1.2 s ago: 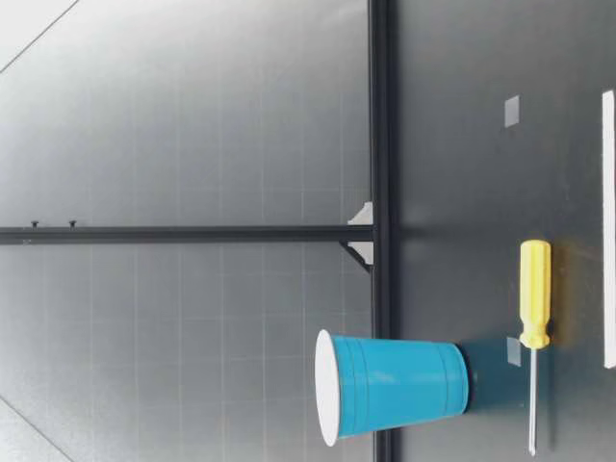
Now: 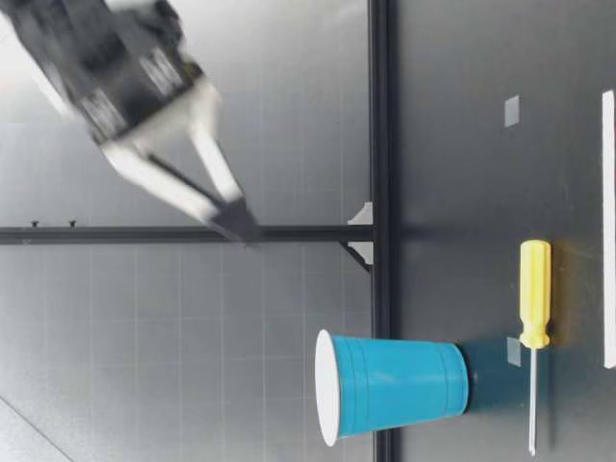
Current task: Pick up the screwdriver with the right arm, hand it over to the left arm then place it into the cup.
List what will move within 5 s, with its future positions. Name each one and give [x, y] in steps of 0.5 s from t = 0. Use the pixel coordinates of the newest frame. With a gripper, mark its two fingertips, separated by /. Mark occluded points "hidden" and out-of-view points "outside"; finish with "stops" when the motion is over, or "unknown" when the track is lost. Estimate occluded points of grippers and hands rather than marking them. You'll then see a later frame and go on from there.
yellow-handled screwdriver: [534, 332] [534, 332] [534, 332] [534, 329] [532, 318] [345, 341] [170, 368] [152, 397] [172, 400] [192, 404] [214, 406]
robot's left gripper: outside outside outside outside outside outside outside [94, 427]/outside [55, 449]/[52, 453] [56, 450]/[53, 453] [139, 430]/[138, 431]
robot's right gripper: [256, 245]/[253, 235] [453, 344]/[415, 323] [540, 349]/[490, 330] [560, 346]/[518, 329] [540, 323]/[531, 320] [329, 343]/[327, 338] [157, 372]/[161, 367] [140, 403]/[144, 397] [143, 405]/[147, 399] [144, 419]/[170, 382] [36, 316]/[89, 296]

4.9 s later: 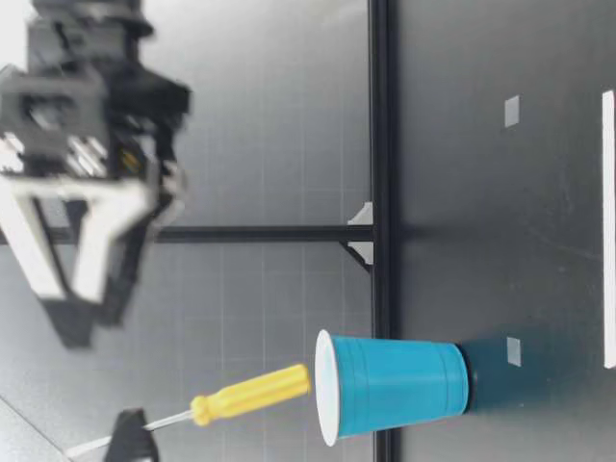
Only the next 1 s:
yellow-handled screwdriver: [208, 407] [241, 402] [300, 384]
robot's left gripper: [132, 436]/[131, 437] [187, 418]/[187, 416] [219, 398]/[221, 381]
robot's right gripper: [55, 341]/[104, 315] [26, 282]/[81, 269] [37, 275]/[92, 265]

